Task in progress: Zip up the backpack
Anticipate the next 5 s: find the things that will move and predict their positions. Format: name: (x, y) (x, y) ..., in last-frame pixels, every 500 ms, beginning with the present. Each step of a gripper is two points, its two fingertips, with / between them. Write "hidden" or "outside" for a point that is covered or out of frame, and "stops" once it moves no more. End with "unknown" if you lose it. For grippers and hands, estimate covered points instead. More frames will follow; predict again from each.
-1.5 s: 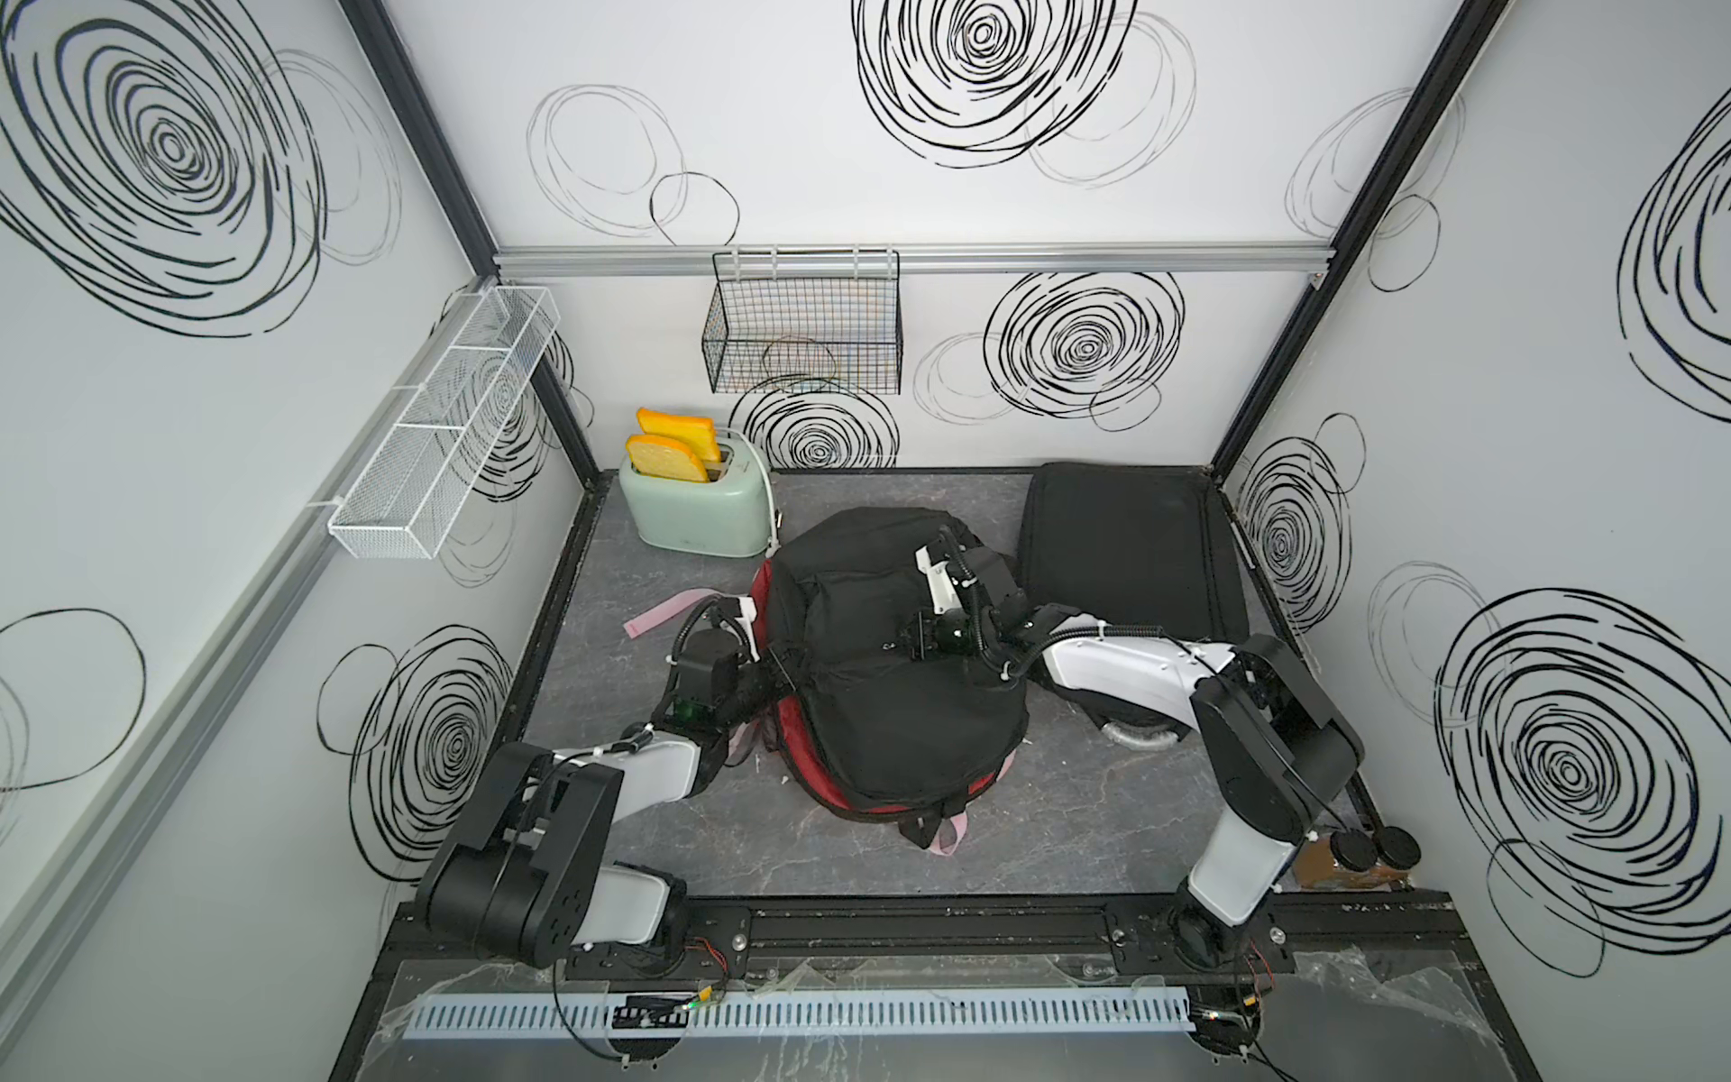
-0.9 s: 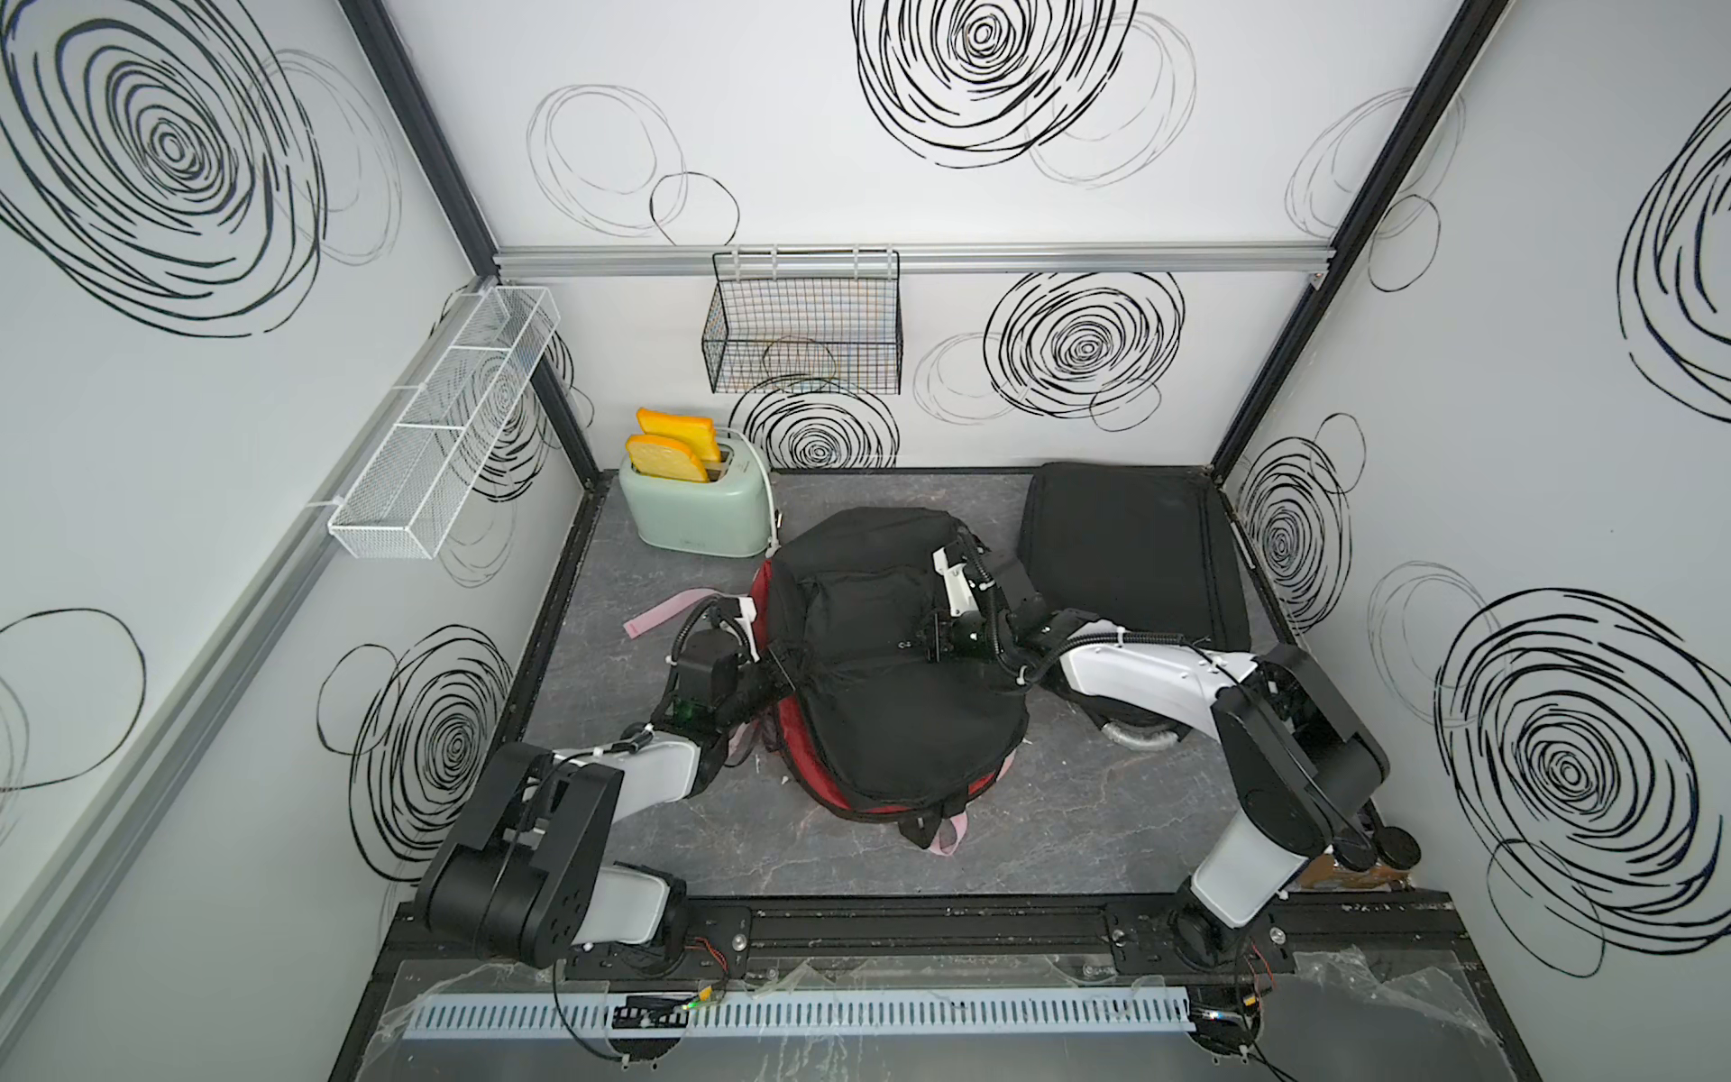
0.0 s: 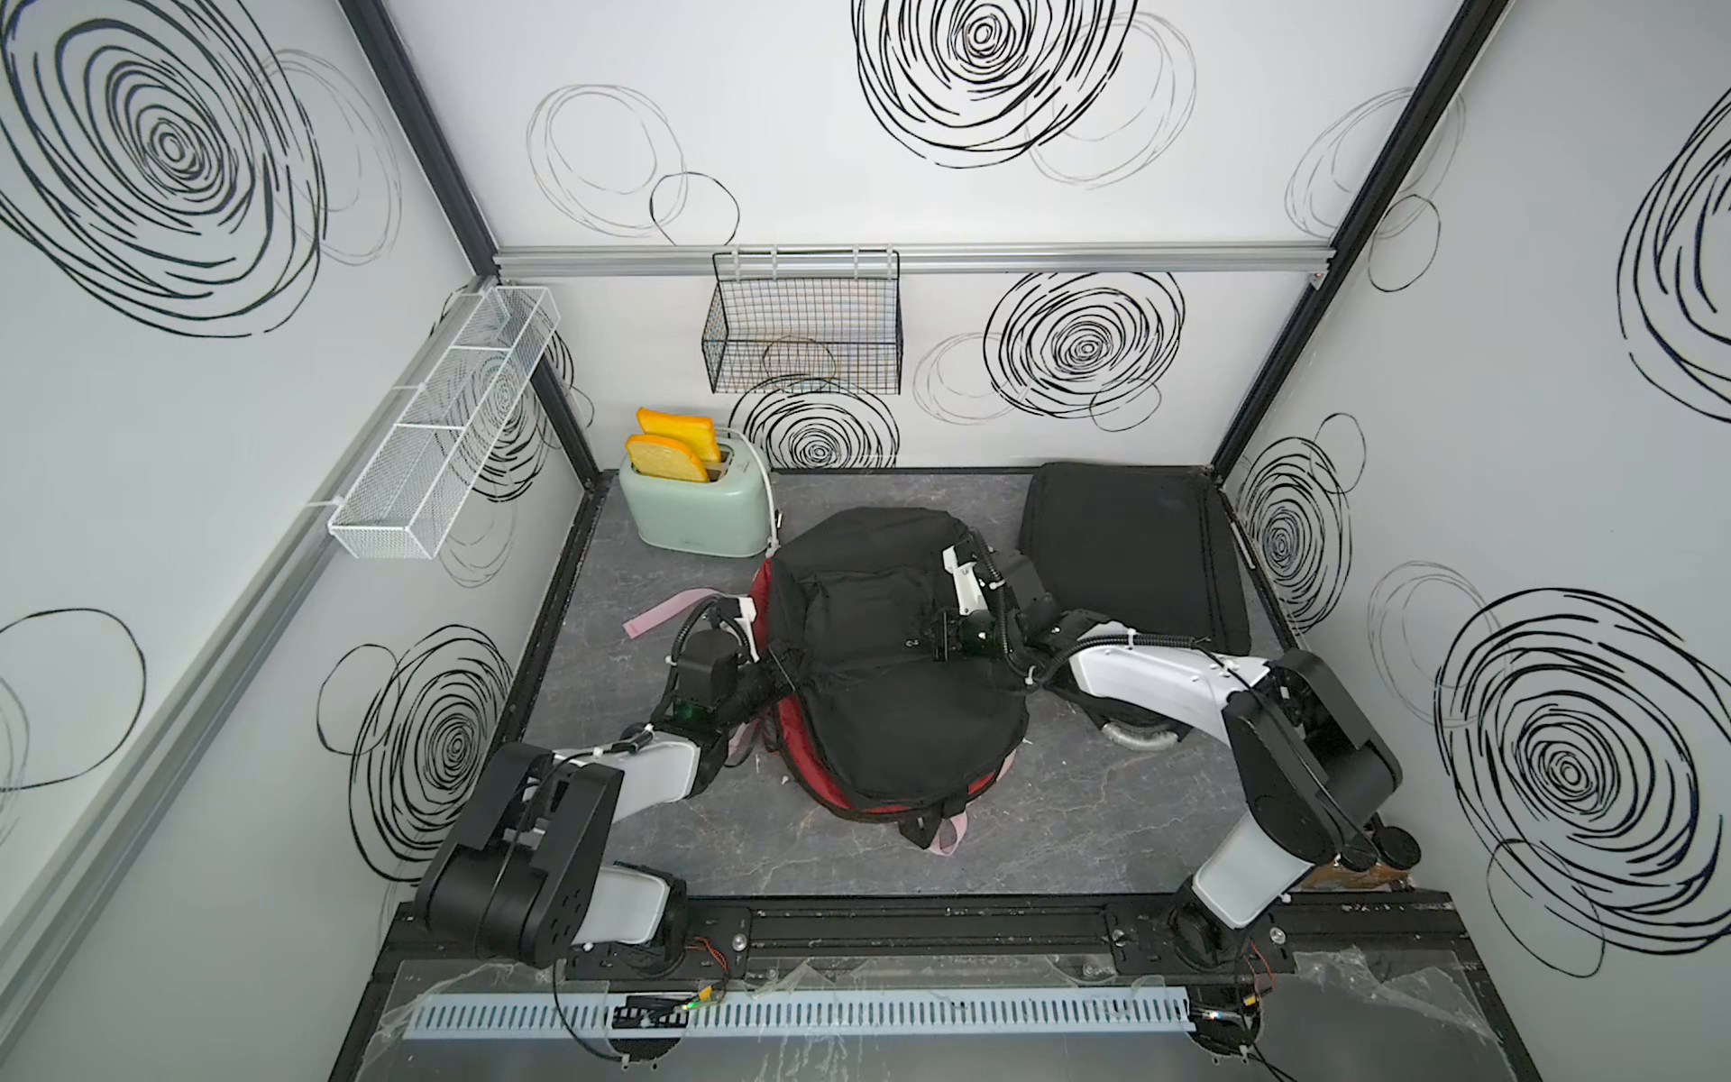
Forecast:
robot's right gripper: (923, 630)/(925, 630) (930, 628)/(933, 628) (935, 625)/(938, 625) (942, 620)/(945, 620) (952, 617)/(954, 617) (962, 614)/(965, 614) (964, 615)/(966, 615) (966, 602)/(968, 602) (966, 584)/(997, 585) (997, 576)/(1031, 583) (967, 604)/(996, 608)

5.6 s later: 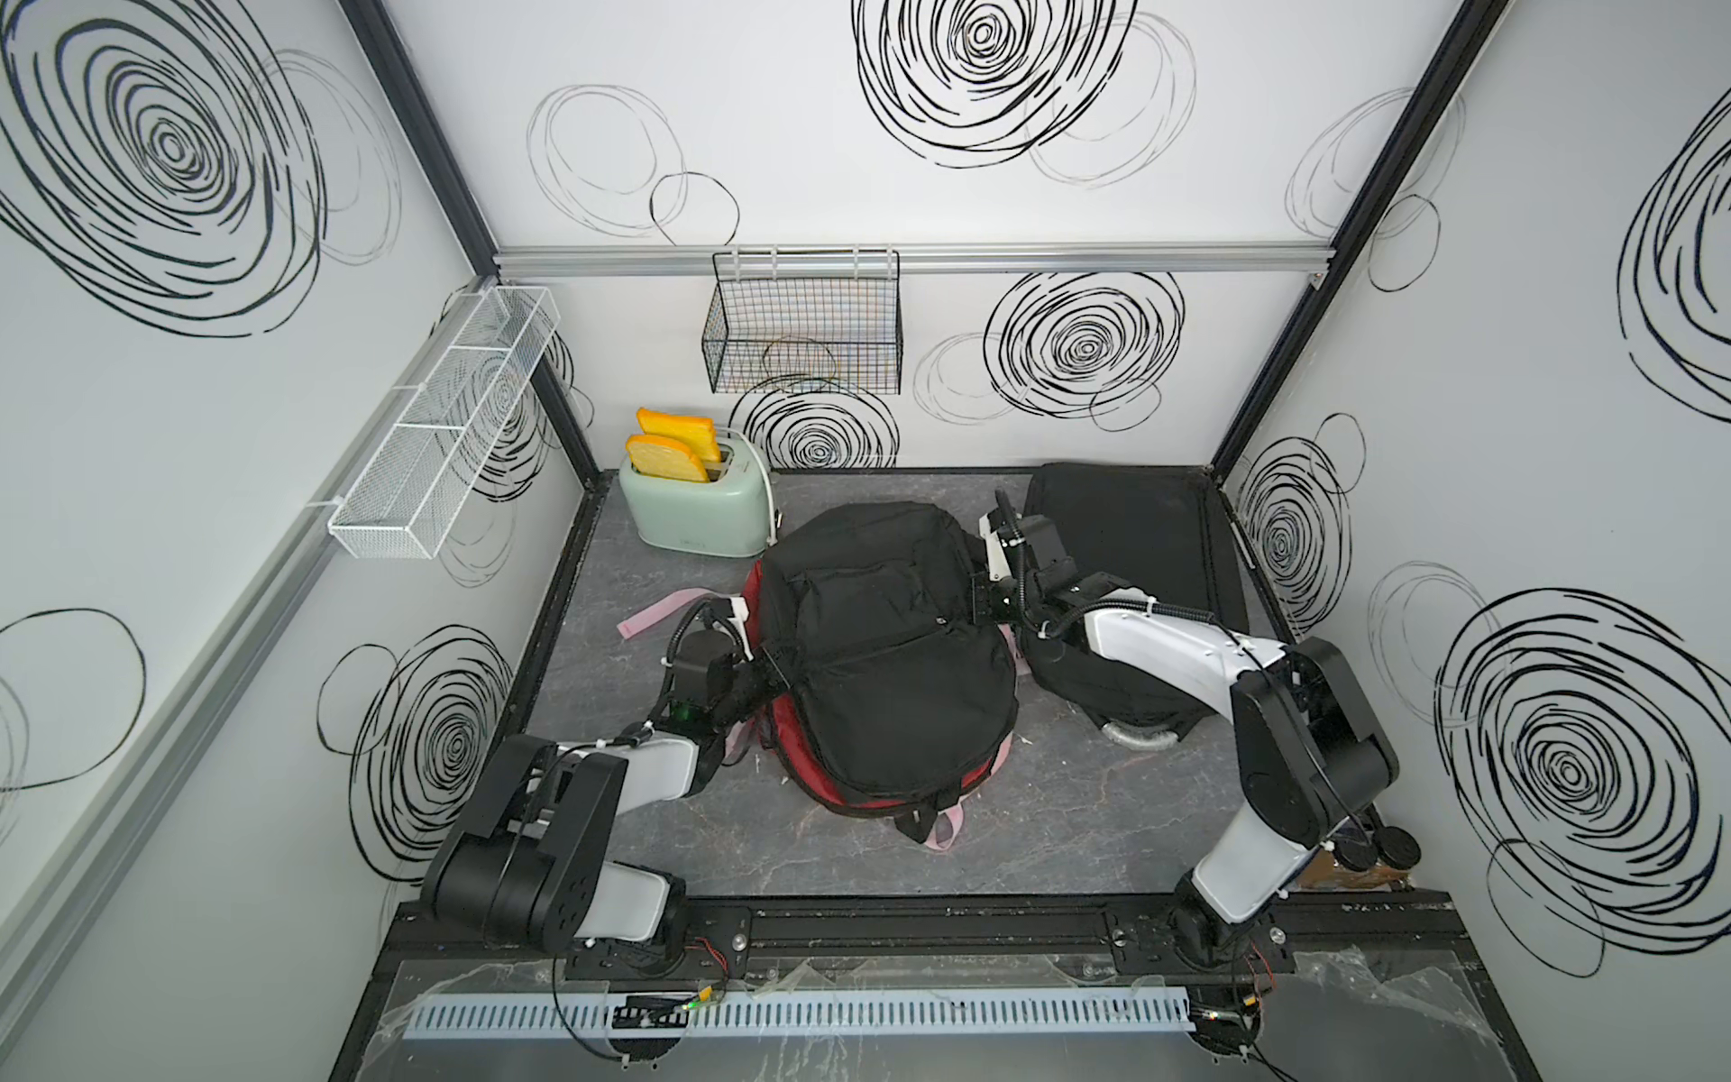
black backpack: (884, 652) (876, 638) (912, 619) (997, 584) (1084, 555) (1104, 555) (1117, 572) (1114, 592) stops
robot's left gripper: (798, 648)/(802, 645) (778, 655)/(808, 636) (767, 657)/(799, 637) (766, 658)/(797, 637) (765, 658)/(796, 637) (766, 658)/(796, 638) (763, 659)/(794, 639) (758, 661)/(789, 640) (722, 664)/(764, 640) (713, 697)/(751, 667) (741, 685)/(762, 666)
robot's right gripper: (962, 596)/(967, 596) (952, 573)/(958, 572) (985, 545)/(992, 544) (1076, 522)/(1083, 522) (1151, 491)/(1158, 492) (1167, 490)/(1174, 492) (1196, 505)/(1211, 508) (1178, 492)/(1228, 505) (1004, 563)/(1044, 566) (941, 600)/(976, 597) (937, 613)/(970, 609)

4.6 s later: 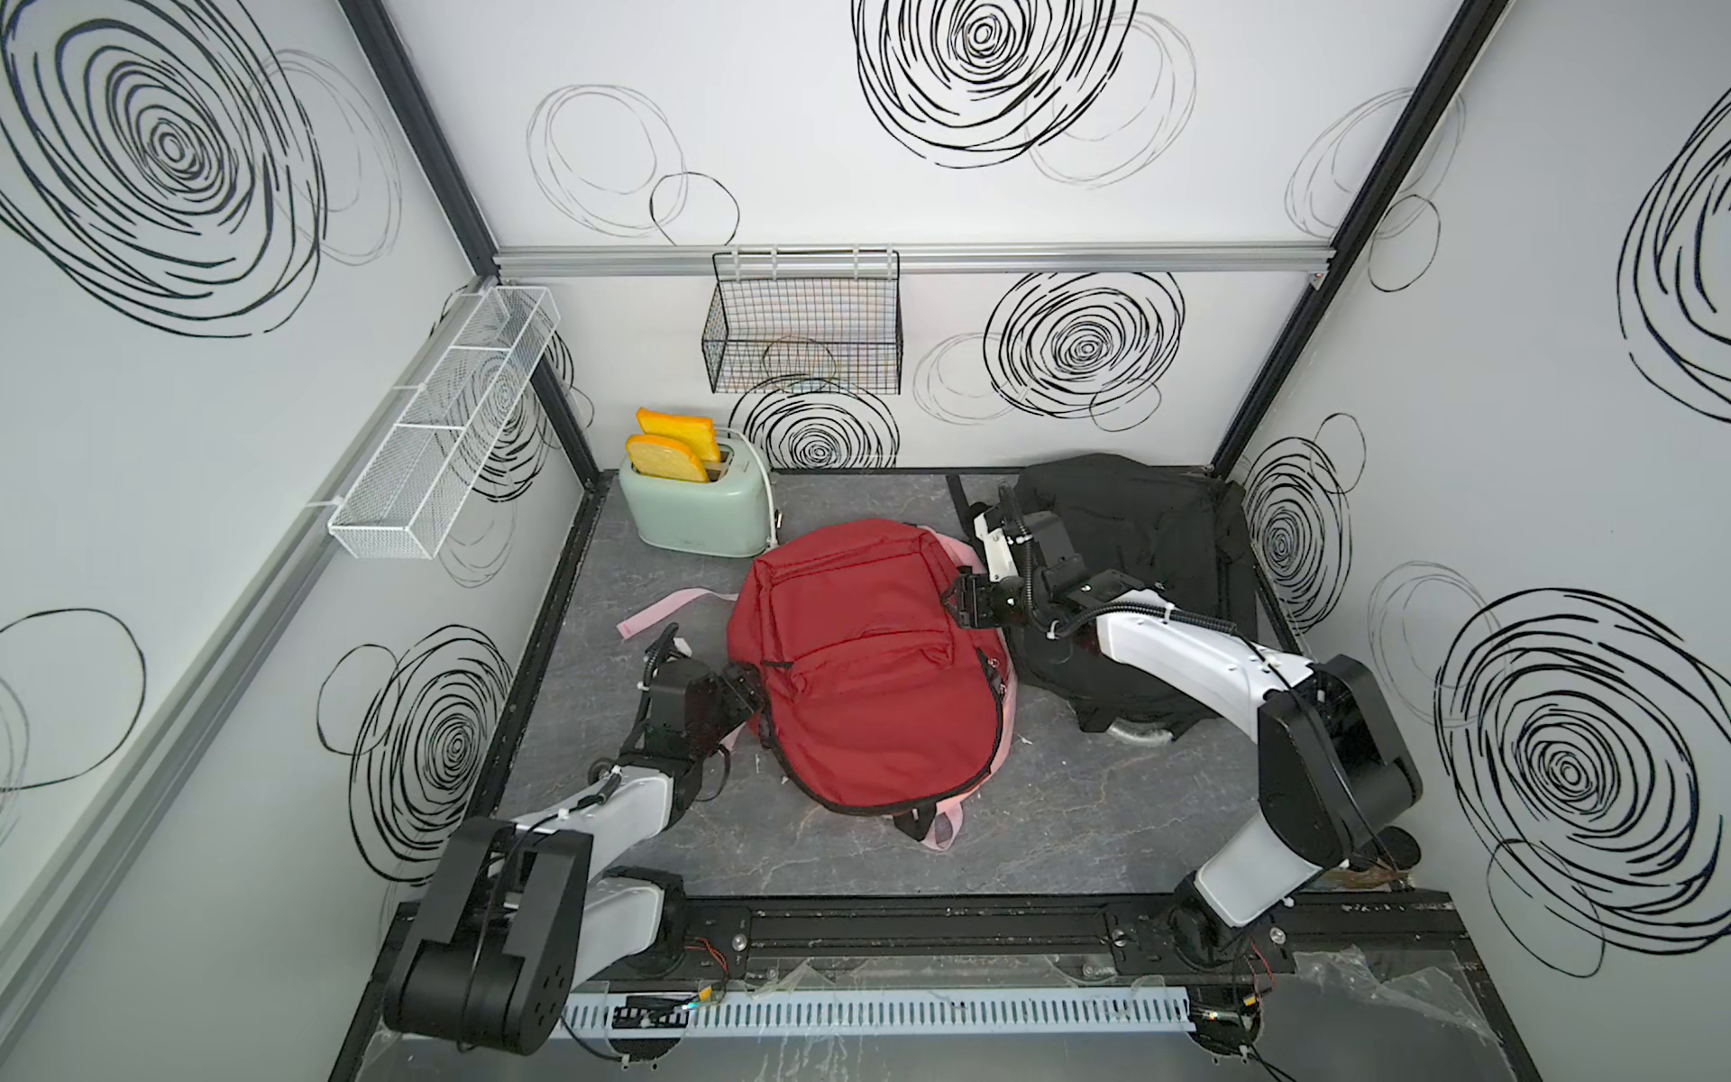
robot's left gripper: (718, 700)/(755, 670) (742, 684)/(761, 666) (747, 671)/(748, 669) (746, 669)/(748, 667) stops
robot's right gripper: (939, 602)/(975, 599) (938, 614)/(970, 610) (821, 601)/(854, 580) (798, 631)/(825, 605) (786, 652)/(810, 625) (774, 674)/(795, 647) (764, 656)/(783, 633) (759, 649)/(777, 628) (778, 635)/(780, 633) (825, 621)/(827, 619) (831, 633)/(833, 632)

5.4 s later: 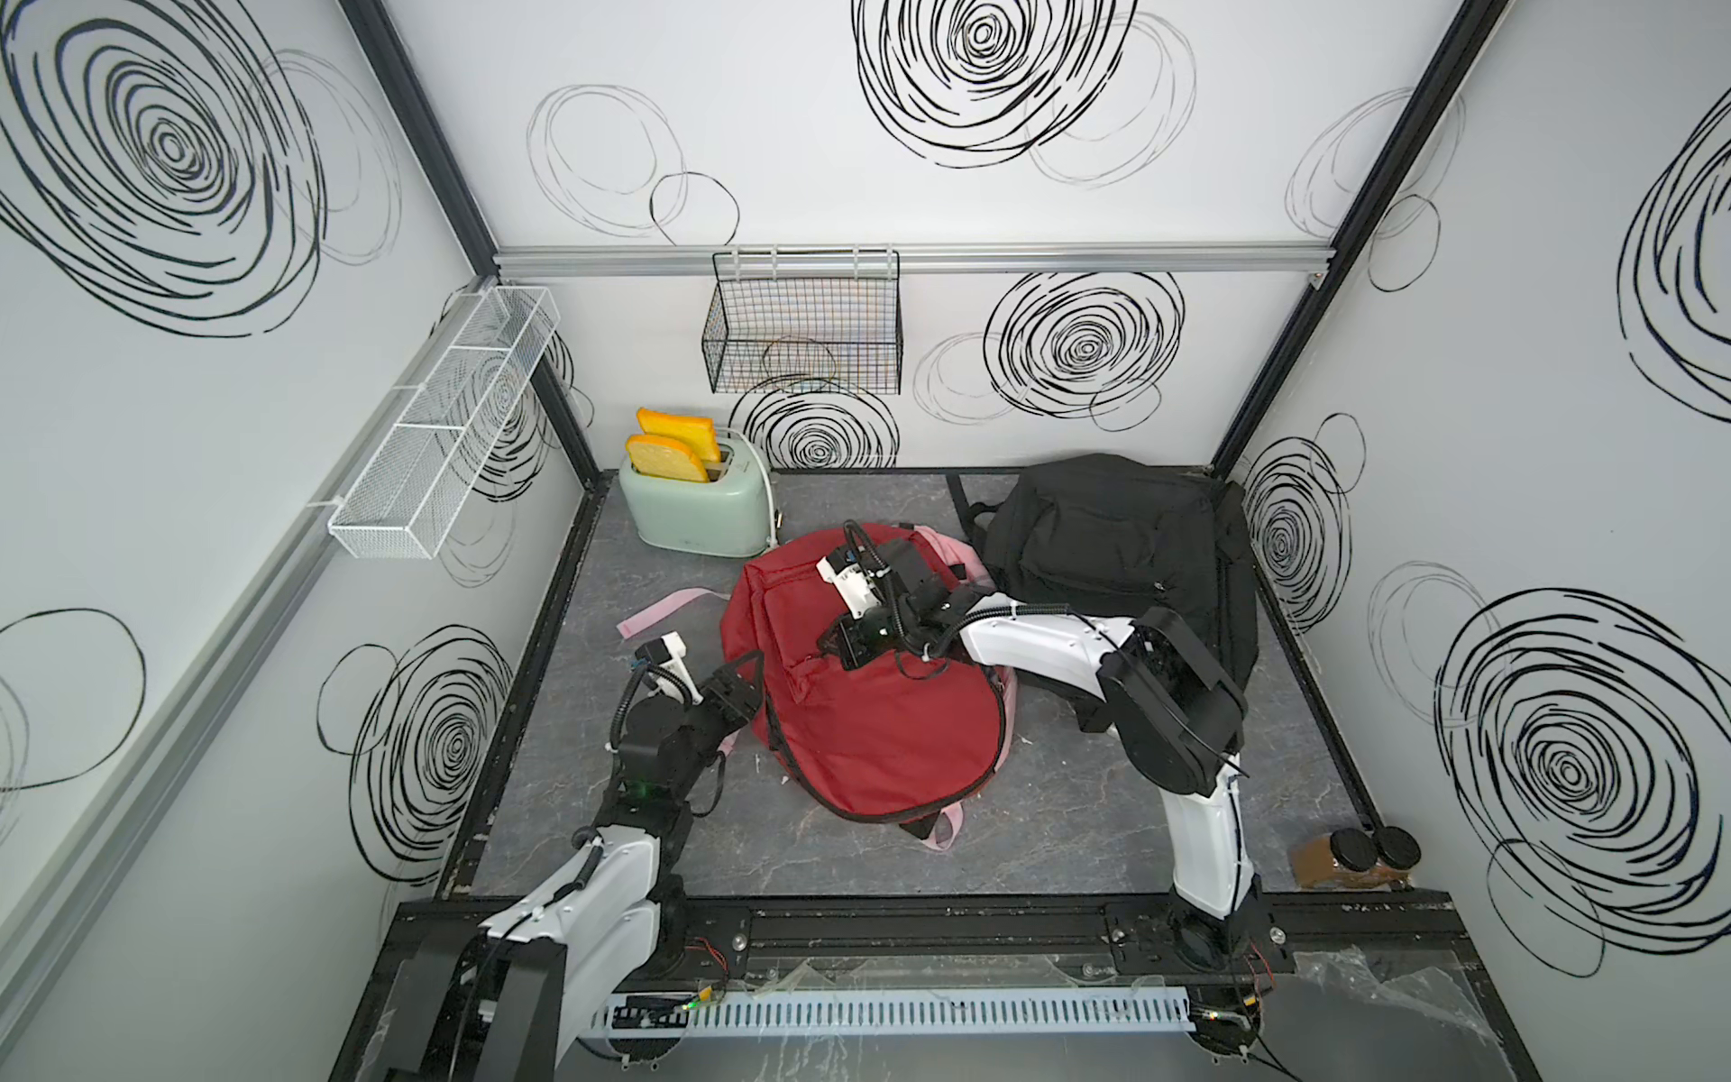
robot's left gripper: (742, 667)/(761, 653) (772, 662)/(792, 650) (788, 657)/(811, 645) (756, 661)/(797, 643) (768, 677)/(810, 659) (793, 667)/(799, 664) (793, 669)/(798, 666) (791, 669)/(796, 666) (786, 674)/(813, 657) (791, 694)/(826, 677) (807, 692)/(812, 690)
robot's right gripper: (818, 645)/(820, 644) (808, 655)/(810, 654) (809, 654)/(810, 653) (815, 646)/(817, 645) (814, 641)/(816, 640) (814, 637)/(816, 637) (825, 639)/(827, 639) (848, 632)/(849, 631) stops

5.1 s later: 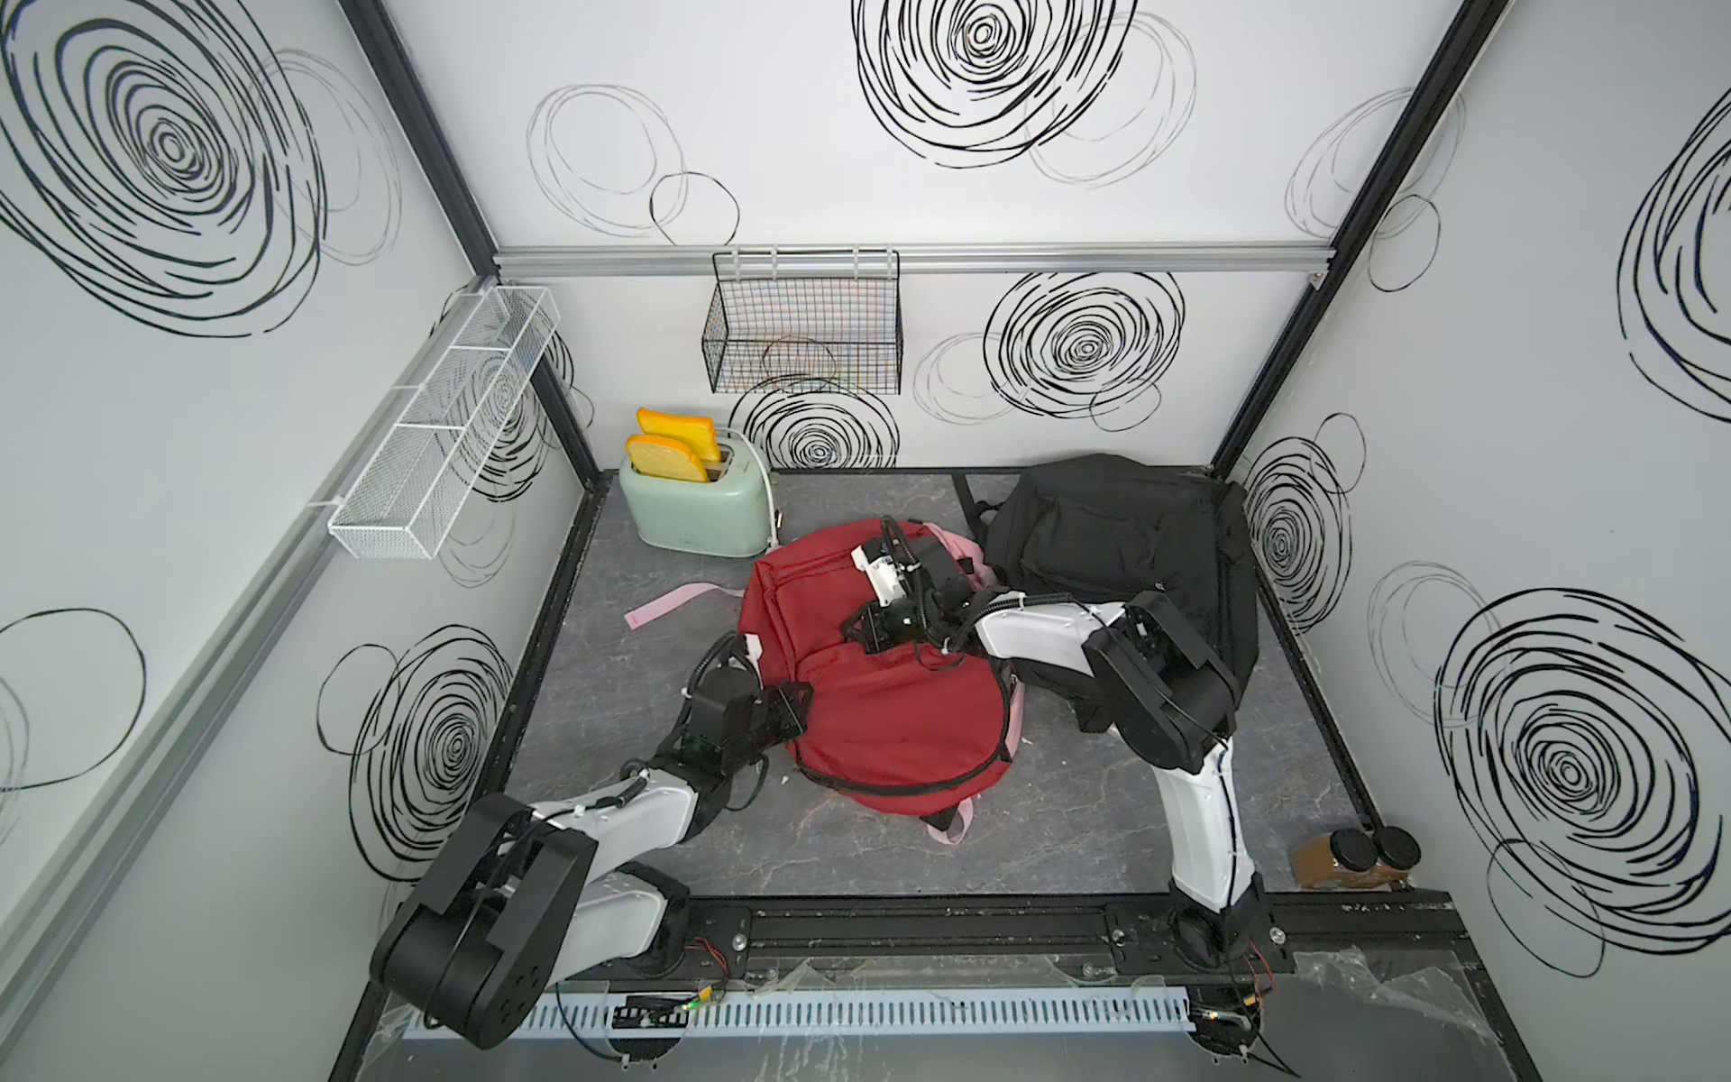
robot's right gripper: (845, 629)/(847, 628) (855, 627)/(857, 626) (882, 623)/(884, 622) (898, 619)/(900, 618) (902, 618)/(904, 618) (915, 612)/(918, 611) (931, 603)/(933, 603) (938, 595)/(941, 595) (949, 599)/(952, 599) (963, 603)/(965, 603) (967, 603)/(969, 603)

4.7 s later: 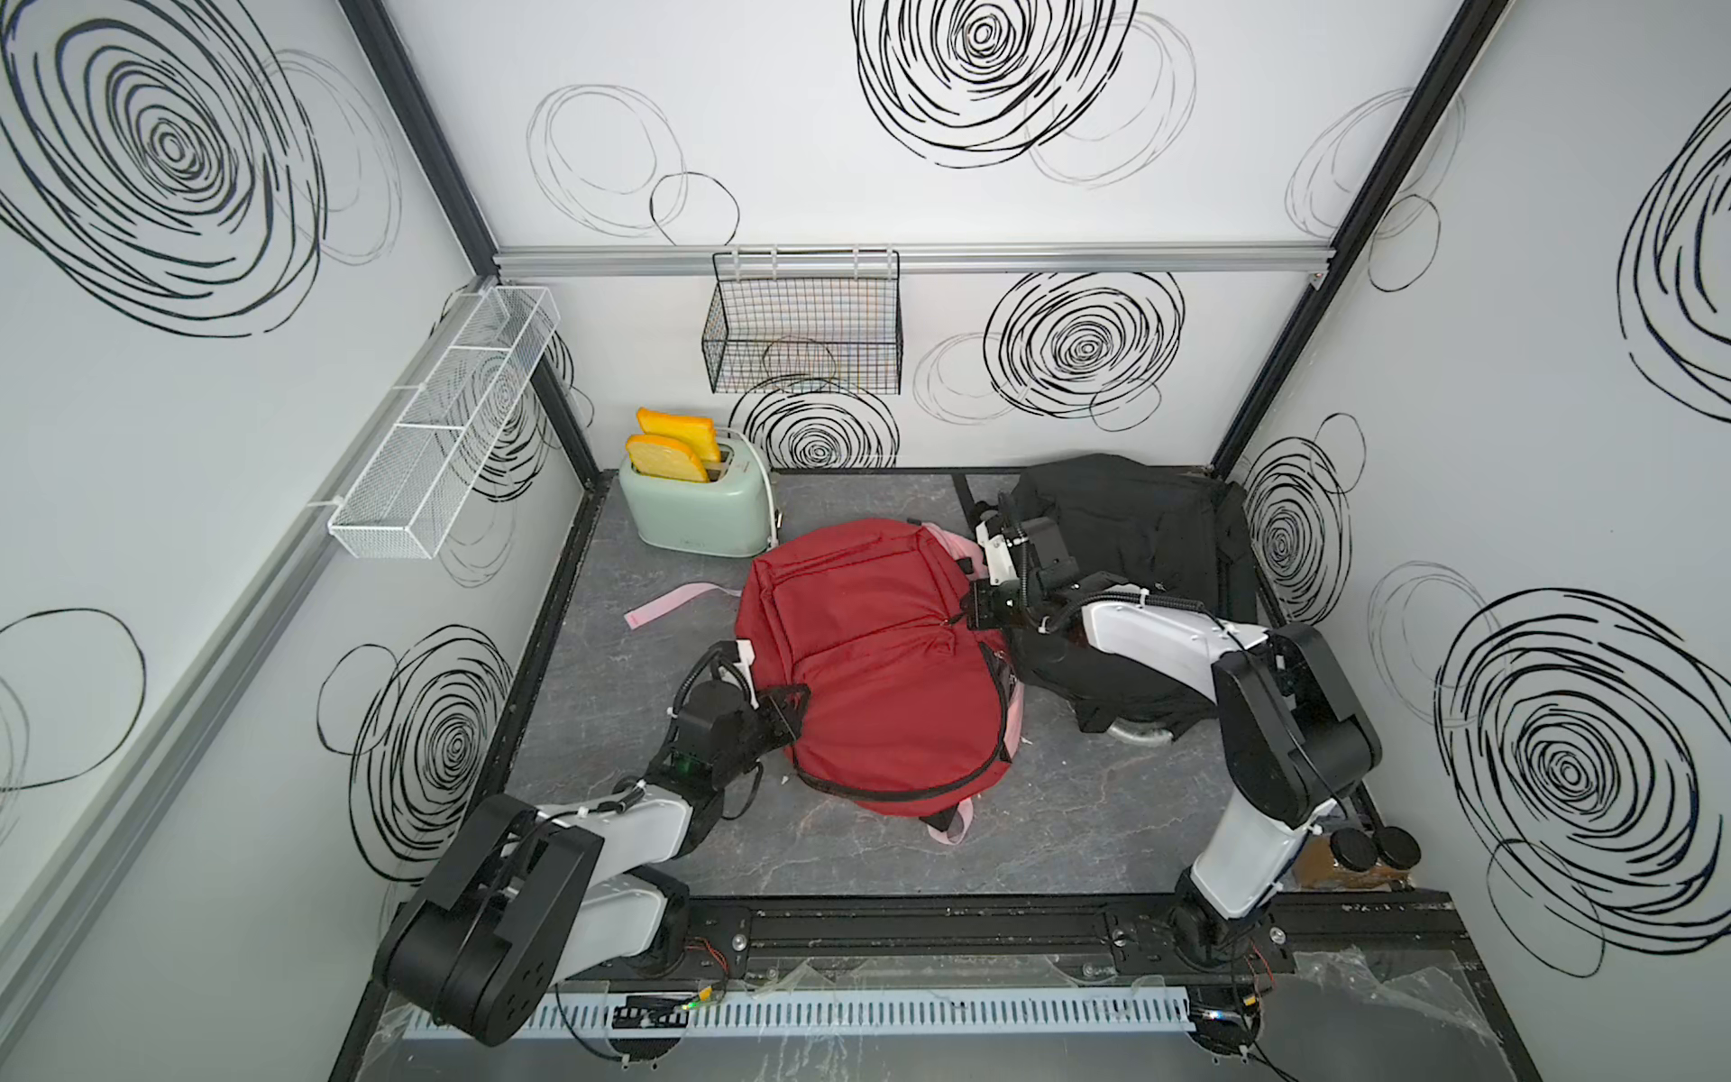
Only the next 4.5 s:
red backpack: (876, 665) (876, 665) (876, 665) (872, 665) (871, 665) (870, 665) (868, 665) (864, 658) (863, 648) (874, 630)
robot's left gripper: (800, 691)/(805, 689) (801, 691)/(806, 689) (800, 692)/(805, 689) (796, 694)/(801, 691) (793, 696)/(798, 694) (793, 697)/(798, 694) (792, 697)/(796, 694) (789, 696)/(794, 693) (776, 704)/(798, 692) (753, 686)/(789, 670)
robot's right gripper: (964, 603)/(967, 603) (968, 605)/(971, 605) (970, 610)/(972, 610) (967, 609)/(976, 609) (976, 603)/(1007, 608) (962, 609)/(995, 615) (939, 605)/(968, 609) (929, 596)/(932, 596) (919, 561)/(922, 560) (973, 511)/(977, 510)

